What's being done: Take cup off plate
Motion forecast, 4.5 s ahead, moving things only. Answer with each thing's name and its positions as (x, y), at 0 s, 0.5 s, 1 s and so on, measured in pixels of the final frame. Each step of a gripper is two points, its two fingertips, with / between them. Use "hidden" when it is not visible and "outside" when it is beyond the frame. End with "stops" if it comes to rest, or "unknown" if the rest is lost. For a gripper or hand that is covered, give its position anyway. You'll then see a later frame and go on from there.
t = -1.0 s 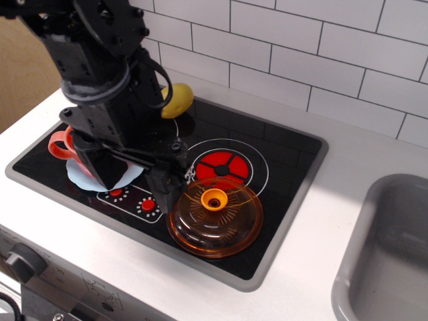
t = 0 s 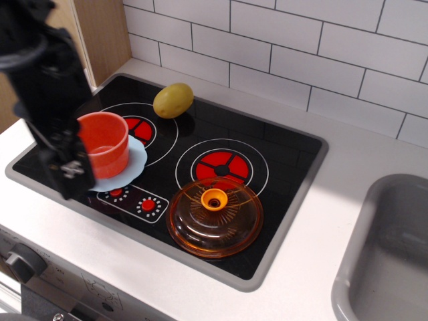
red cup: (94, 144) (94, 144) (94, 144) (97, 142) (99, 142) (101, 141) (136, 131) (176, 121) (202, 126) (208, 131)
black robot gripper: (76, 195)/(53, 170) (30, 162)/(14, 139) (52, 160)/(38, 136) (60, 166)/(51, 146) (62, 165)/(54, 149) (63, 163)/(57, 152) (100, 154)/(93, 145) (142, 146)/(134, 139) (168, 151)/(159, 144) (176, 161)/(148, 136)

